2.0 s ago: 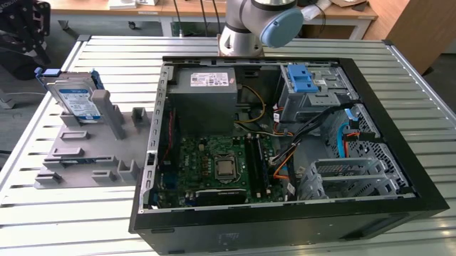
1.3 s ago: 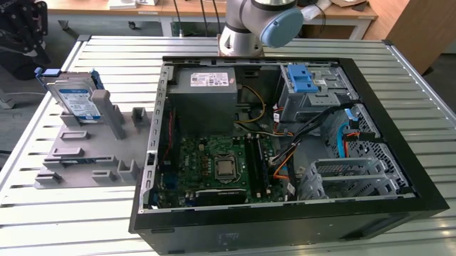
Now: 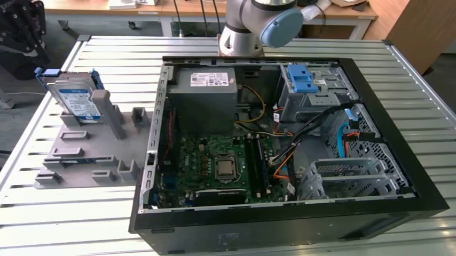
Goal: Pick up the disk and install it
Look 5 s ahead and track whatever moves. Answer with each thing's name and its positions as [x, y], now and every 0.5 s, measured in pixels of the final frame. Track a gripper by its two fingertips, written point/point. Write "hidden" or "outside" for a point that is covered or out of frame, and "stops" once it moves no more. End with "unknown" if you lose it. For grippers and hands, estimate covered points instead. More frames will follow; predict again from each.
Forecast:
gripper: [43, 63]/[43, 64] [44, 63]/[43, 64] [47, 59]/[40, 68] [51, 58]/[40, 71] [52, 58]/[41, 76] [53, 60]/[42, 78] [52, 62]/[41, 80] [53, 64]/[43, 82] [54, 64]/[44, 82] [56, 66]/[45, 83] [57, 68]/[47, 85]

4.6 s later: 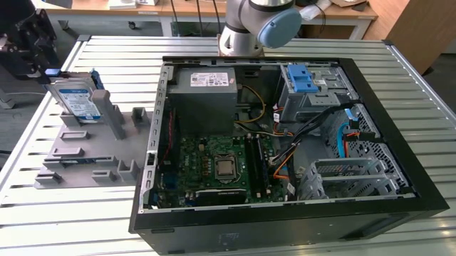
gripper: [56, 66]/[46, 84] [57, 69]/[47, 86] [58, 72]/[49, 87] [59, 73]/[50, 88] [59, 75]/[51, 89] [60, 76]/[52, 91] [61, 78]/[53, 92] stops

